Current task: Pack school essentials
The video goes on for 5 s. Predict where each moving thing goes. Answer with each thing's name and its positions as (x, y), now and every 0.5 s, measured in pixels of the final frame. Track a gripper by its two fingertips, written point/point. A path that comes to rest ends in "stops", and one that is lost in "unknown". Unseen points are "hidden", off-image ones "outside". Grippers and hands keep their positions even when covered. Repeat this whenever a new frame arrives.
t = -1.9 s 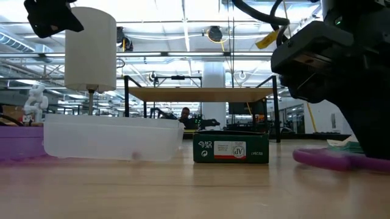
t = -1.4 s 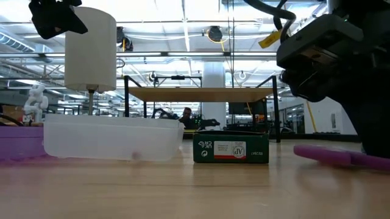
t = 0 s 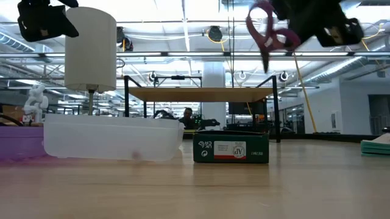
purple-handled scissors: (269, 33) (228, 7) (208, 3) (199, 4) (193, 6) (162, 14) (132, 22) (118, 43) (129, 69) (152, 88) (142, 82)
robot's left gripper: (76, 35)/(74, 7) outside outside outside (198, 5)/outside (180, 6)/(182, 4) (125, 15)/(128, 12) (113, 38)/(116, 36) (125, 63)/(128, 61) (149, 85)/(154, 82) (136, 84)/(140, 81)
robot's right gripper: (286, 57)/(286, 57) (233, 22)/(233, 23) (210, 23)/(210, 23) (210, 30)/(210, 30) (207, 28)/(207, 28) (205, 18)/(213, 30) (223, 1)/(230, 23) outside/(233, 12) outside/(235, 14) outside outside

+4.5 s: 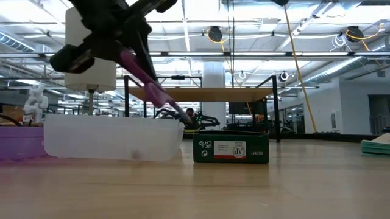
purple-handled scissors: (152, 88) (142, 82) (129, 70) (124, 72) (131, 89) (125, 89) (120, 106) (117, 120) (107, 137) (102, 147) (102, 147)
robot's left gripper: (149, 85)/(154, 82) (136, 84)/(140, 81) (123, 74)/(126, 72) (115, 76)/(118, 74) (132, 94)/(136, 92) (124, 70)/(128, 68) (123, 98)/(130, 94) (104, 110)/(121, 102) (103, 91)/(115, 85) (120, 43)/(129, 34) (108, 20)/(112, 8)
robot's right gripper: outside outside outside outside outside outside outside outside outside outside/(268, 3) outside/(286, 6)

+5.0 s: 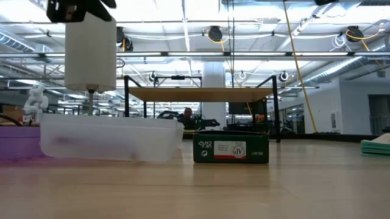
robot's left gripper: (108, 20)/(112, 8) (88, 3)/outside (89, 2)/outside (89, 2)/outside (89, 2)/outside (90, 2)/outside (90, 2)/outside (105, 13)/(110, 1) (111, 17)/(115, 6) stops
robot's right gripper: outside/(286, 6) outside (355, 0)/outside outside outside outside outside outside outside outside outside

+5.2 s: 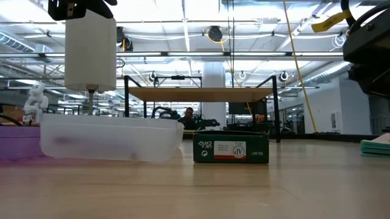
dark pen: hidden hidden (370, 140) (320, 72) (279, 10) hidden hidden hidden hidden hidden (165, 37)
robot's left gripper: (111, 17)/(114, 6) (111, 17)/(115, 6) (108, 17)/(113, 6) (110, 28)/(121, 8) outside outside (215, 7)/outside outside outside (205, 6)/(208, 0) (163, 46)/(166, 42)
robot's right gripper: outside outside outside (316, 90)/(317, 92) (253, 2)/(253, 5) outside outside outside outside/(223, 6) (263, 6)/(270, 38) (287, 4)/(287, 33)

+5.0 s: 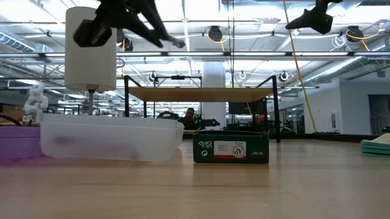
dark pen: (165, 37) (157, 82) (149, 127) hidden hidden hidden hidden hidden hidden hidden hidden
robot's left gripper: (163, 46)/(166, 42) (149, 106)/(155, 102) (148, 131)/(155, 128) (136, 138)/(154, 131) (147, 87)/(165, 76) (127, 54)/(140, 40) (98, 37)/(108, 20) (85, 35)/(93, 19) (86, 35)/(95, 19) (90, 35)/(99, 19) (90, 35)/(99, 19)
robot's right gripper: (287, 4)/(287, 33) outside/(294, 28) outside/(295, 27) outside/(301, 22) outside/(301, 28) (258, 3)/(277, 37) (229, 12)/(259, 48) (190, 13)/(225, 45) (190, 75)/(246, 108) (194, 122)/(252, 143) (193, 123)/(247, 142)

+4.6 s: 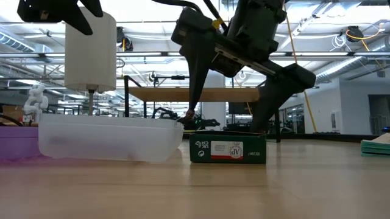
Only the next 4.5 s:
dark green cardboard box: (228, 147) (225, 146) (228, 135) (234, 135) (240, 142) (242, 145) (241, 145) (239, 146) (240, 147) (234, 147)
robot's left gripper: (90, 35)/(99, 19) (90, 35)/(99, 18) (90, 35)/(99, 18) (91, 32)/(101, 15) (91, 32)/(101, 15) (91, 32)/(101, 14) (83, 28)/(93, 9) (76, 27)/(84, 7) (77, 28)/(86, 8) (78, 29)/(87, 10)
robot's right gripper: (194, 121)/(251, 143) (194, 124)/(247, 142) (207, 143)/(258, 156) (211, 136)/(264, 151) (215, 128)/(266, 144) (213, 114)/(265, 135) (212, 118)/(266, 135) (205, 133)/(260, 151) (212, 151)/(266, 171) (202, 131)/(255, 155)

